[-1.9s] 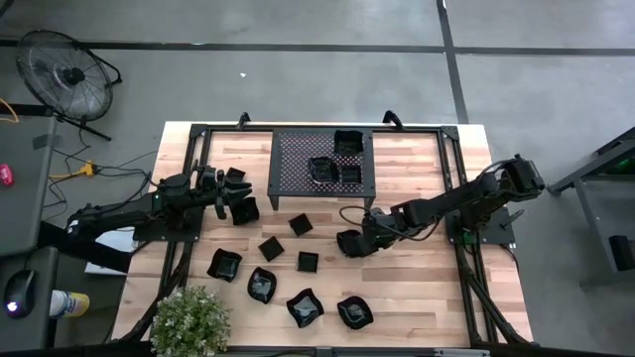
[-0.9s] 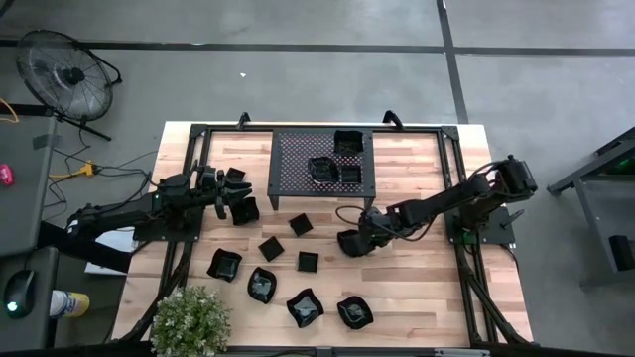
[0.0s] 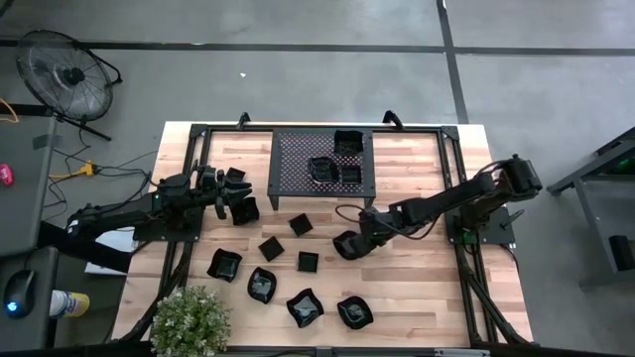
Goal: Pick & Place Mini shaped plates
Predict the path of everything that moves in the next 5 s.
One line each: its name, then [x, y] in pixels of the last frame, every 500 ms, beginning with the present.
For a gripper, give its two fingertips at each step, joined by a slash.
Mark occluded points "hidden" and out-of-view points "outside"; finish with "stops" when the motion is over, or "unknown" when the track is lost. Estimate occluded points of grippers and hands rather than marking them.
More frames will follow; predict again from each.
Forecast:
black wavy mini plate: [350, 245] [350, 234] [352, 223] [353, 212] [353, 198] [351, 177] [346, 152] [341, 140] [335, 138] [330, 136] [327, 135]
robot's left gripper: [251, 186]/[251, 191] [251, 186]/[251, 191] [251, 185]/[251, 189] [250, 184]/[251, 188] [248, 179]/[248, 183] [264, 174]/[265, 182] [296, 143]/[302, 153] [315, 137]/[321, 149] [314, 132]/[322, 142] stops
robot's right gripper: [360, 245]/[360, 245] [360, 238]/[360, 238] [362, 223]/[362, 223] [360, 218]/[361, 218] [361, 197]/[361, 197] [360, 176]/[360, 176] [362, 144]/[362, 144] [354, 141]/[354, 141] [349, 136]/[349, 136] [345, 135]/[345, 135] [342, 135]/[342, 135]

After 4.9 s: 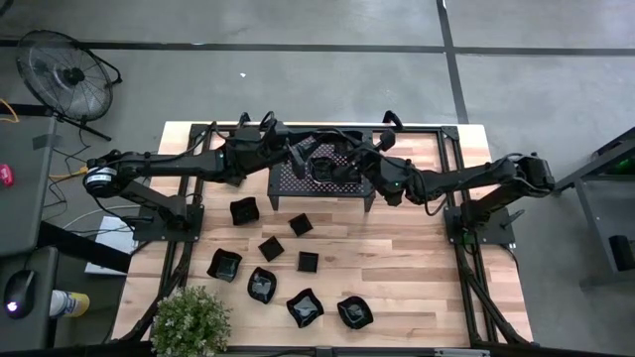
black wavy mini plate: [327, 135] [326, 136] [323, 139] [319, 142] [314, 145] [312, 153] [315, 161] [320, 166] stops
robot's left gripper: [314, 132]/[321, 141] [316, 135]/[319, 139] [317, 136]/[317, 136] [317, 137]/[317, 137] [305, 140]/[305, 140] [305, 154]/[305, 154] [303, 164]/[303, 164] [309, 170]/[309, 170] stops
robot's right gripper: [342, 135]/[342, 135] [339, 136]/[339, 136] [333, 140]/[334, 139] [330, 145]/[339, 135] [381, 123]/[395, 115] [409, 122]/[425, 114] [410, 139]/[425, 130] [408, 148]/[423, 138] stops

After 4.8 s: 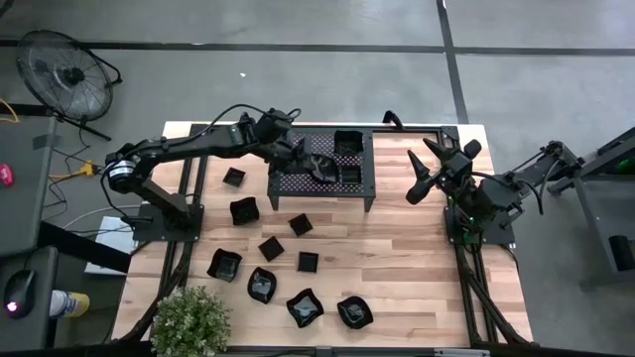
black wavy mini plate: [355, 312] [355, 312] [355, 312] [355, 312] [355, 312] [355, 312] [355, 312] [355, 312] [355, 312] [354, 314] [358, 294]
robot's left gripper: [311, 171]/[315, 168] [301, 169]/[306, 167] [297, 165]/[301, 165] [277, 197]/[280, 201] [269, 216]/[271, 222] [257, 221]/[258, 228] [257, 234]/[258, 240] stops
robot's right gripper: [408, 151]/[422, 140] [408, 151]/[422, 140] [409, 151]/[423, 141] [411, 173]/[423, 162] [365, 254]/[368, 243] [375, 298]/[379, 290] [372, 315]/[380, 309] [364, 315]/[372, 309] [368, 314]/[371, 312] [368, 314]/[368, 314] [372, 293]/[372, 293]

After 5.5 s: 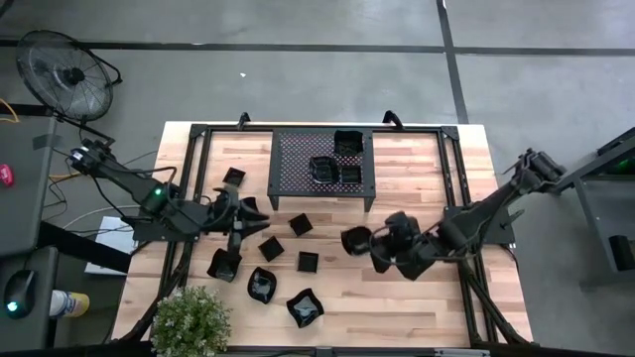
black wavy mini plate: [357, 240] [345, 207] [347, 178] [345, 161] [330, 162] [315, 160] stops
robot's left gripper: [269, 218]/[270, 224] [281, 199]/[284, 205] [301, 186]/[305, 193] [312, 166]/[320, 177] [313, 159]/[322, 170] [310, 155]/[320, 165] [312, 157]/[317, 163] [310, 154]/[315, 159] stops
robot's right gripper: [371, 240]/[371, 240] [358, 205]/[358, 205] [365, 173]/[365, 173] [362, 162]/[362, 162] [350, 159]/[350, 159] [334, 159]/[334, 159] [340, 157]/[340, 157] [338, 157]/[338, 157] [335, 159]/[336, 159] [330, 164]/[339, 157] [351, 161]/[368, 150]

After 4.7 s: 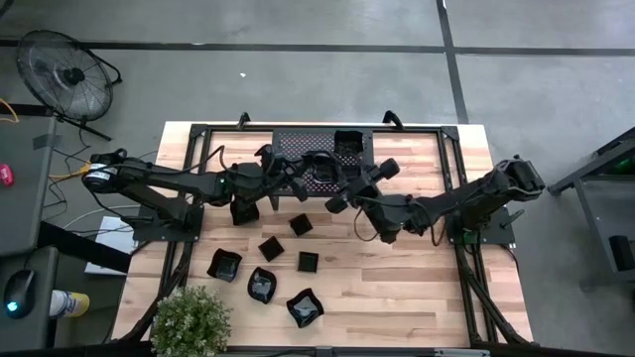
robot's left gripper: [312, 157]/[312, 157] [309, 159]/[309, 159] [300, 154]/[300, 154] [308, 164]/[308, 164] [306, 163]/[306, 163] [307, 169]/[307, 169] [309, 170]/[311, 169] [308, 171]/[312, 169] [309, 171]/[313, 169] stops
robot's right gripper: [336, 163]/[350, 153] [369, 158]/[387, 148] [382, 159]/[400, 148] [390, 156]/[408, 145] [398, 160]/[416, 147] [398, 169]/[415, 154] stops

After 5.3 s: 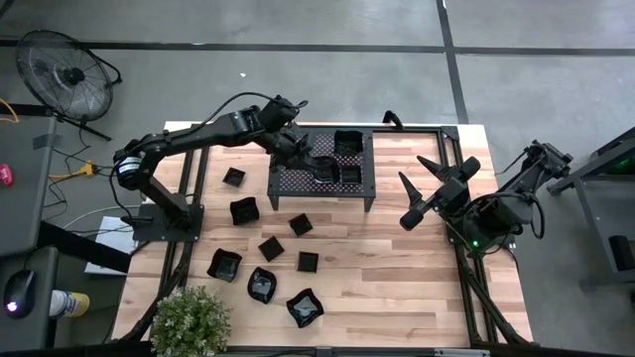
robot's left gripper: [314, 169]/[317, 167] [314, 168]/[318, 166] [315, 164]/[321, 162] [307, 166]/[310, 169] [288, 196]/[289, 203] [268, 203]/[266, 212] [263, 203]/[260, 212] [261, 207]/[258, 216] [249, 203]/[245, 212] stops
robot's right gripper: [400, 172]/[417, 157] [400, 172]/[417, 157] [407, 170]/[423, 155] [404, 186]/[418, 170] [381, 215]/[395, 200] [357, 252]/[363, 233] [311, 281]/[315, 265] [323, 294]/[332, 285] [327, 298]/[336, 291] [319, 304]/[327, 296] [312, 302]/[321, 294]

